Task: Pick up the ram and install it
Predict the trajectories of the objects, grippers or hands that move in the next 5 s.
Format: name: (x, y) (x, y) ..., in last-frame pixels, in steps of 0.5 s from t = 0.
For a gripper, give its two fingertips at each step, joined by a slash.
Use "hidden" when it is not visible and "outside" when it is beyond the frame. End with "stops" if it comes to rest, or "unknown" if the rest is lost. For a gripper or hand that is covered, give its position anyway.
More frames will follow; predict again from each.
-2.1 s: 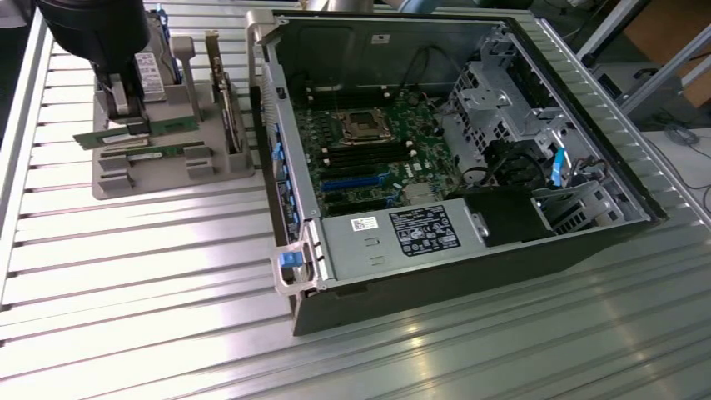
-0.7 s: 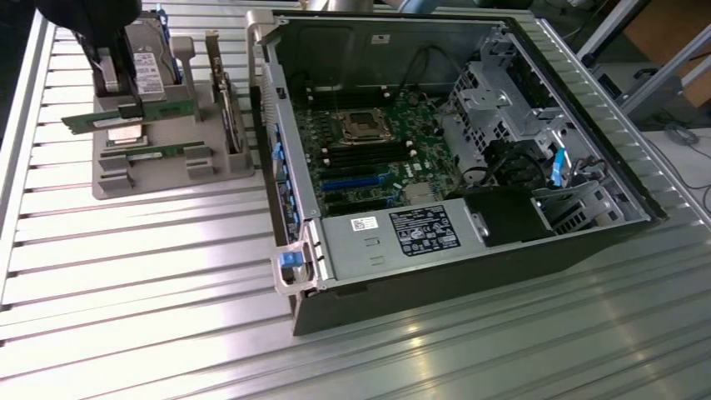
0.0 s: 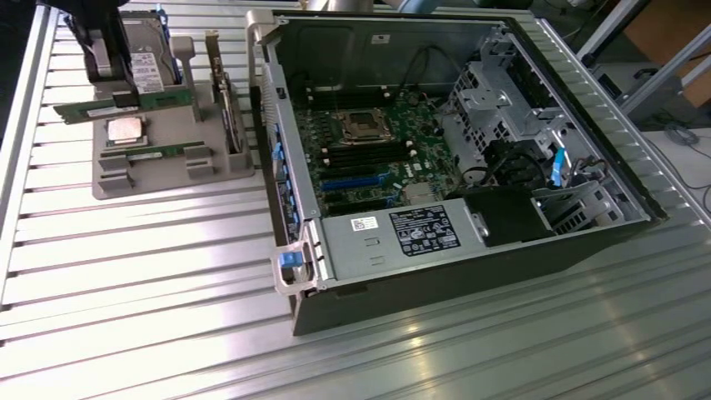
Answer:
green RAM stick: (123, 106) (120, 99) (116, 91) (112, 82) (113, 78) (126, 77) (143, 77) (163, 76) (182, 76) (197, 75) (212, 74)
gripper: (136, 152)/(135, 154) (132, 144)/(132, 146) (130, 139)/(129, 140) (126, 129)/(125, 131) (124, 125)/(123, 126) (130, 124)/(129, 126) (145, 125)/(144, 127) (161, 125)/(160, 127) (177, 126)/(177, 128) (190, 126)/(189, 128) (201, 127)/(201, 128)

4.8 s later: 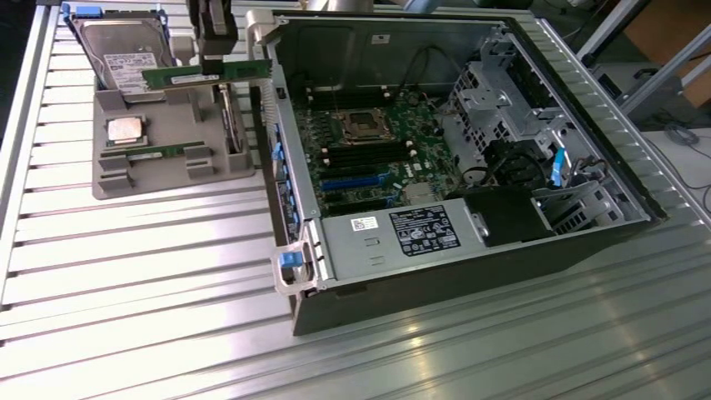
green RAM stick: (207, 74) (220, 74) (234, 73) (250, 72) (269, 71) (290, 70) (311, 69) (332, 68) (352, 68) (372, 69) (386, 70)
gripper: (197, 127)/(196, 128) (207, 127)/(207, 129) (222, 127)/(222, 129) (233, 128)/(232, 129) (249, 128)/(249, 130) (266, 128)/(266, 130) (289, 128)/(289, 130) (313, 128)/(313, 130) (331, 129)/(331, 130) (353, 130)/(353, 132) (373, 135)/(373, 136)

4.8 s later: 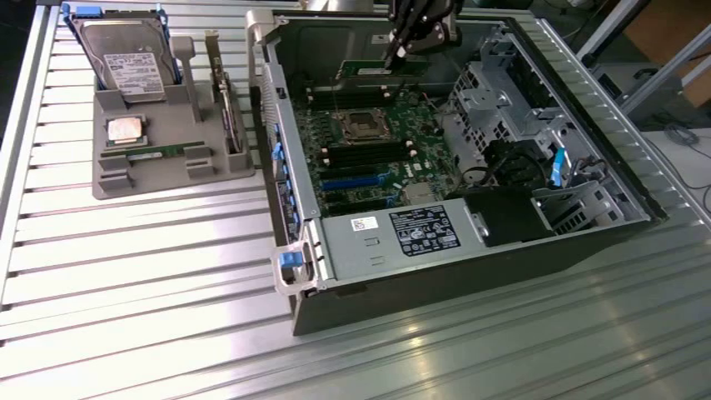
green RAM stick: (383, 69) (391, 71) (398, 73) (405, 75) (412, 77) (424, 79) (435, 81) (435, 81) (422, 92) (412, 100) (407, 105)
gripper: (364, 132)/(364, 134) (377, 137)/(378, 139) (380, 138)/(380, 139) (395, 141)/(395, 142) (398, 142)/(398, 143) (411, 146)/(411, 148) (427, 149)/(427, 151) (427, 149)/(428, 151) (416, 156)/(416, 158) (404, 166)/(405, 168) (399, 174)/(400, 176)

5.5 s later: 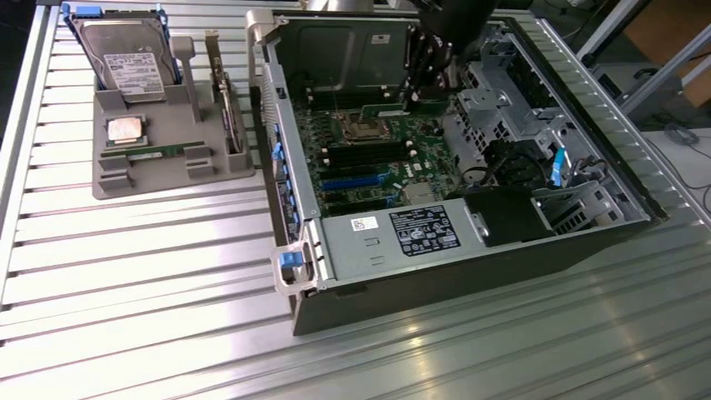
green RAM stick: (403, 110) (397, 117) (391, 124) (387, 131) (384, 138) (380, 144) (375, 149) stops
gripper: (398, 178)/(398, 179) (393, 183)/(393, 185) (385, 189)/(385, 191) (380, 198)/(381, 200) (376, 207)/(377, 209) (374, 214)/(374, 215) (370, 219)/(370, 221) stops

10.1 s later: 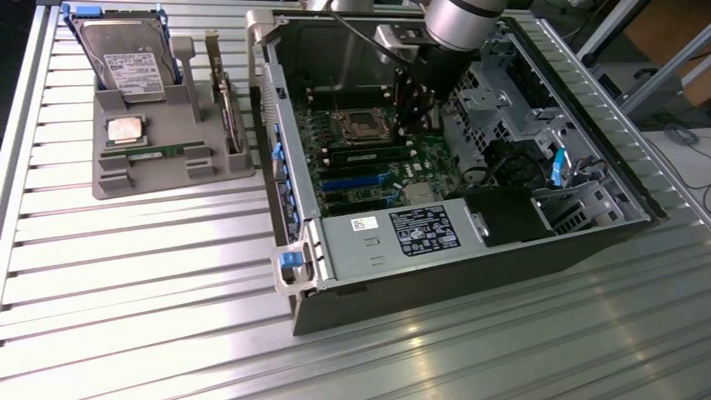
gripper: (383, 216)/(384, 216) (411, 217)/(411, 217) (428, 212)/(428, 212) (435, 202)/(435, 202) (443, 203)/(443, 203) (445, 201)/(445, 201) (447, 194)/(447, 194) (447, 194)/(447, 194) (430, 198)/(430, 198) (416, 205)/(416, 206) (413, 210)/(413, 210)

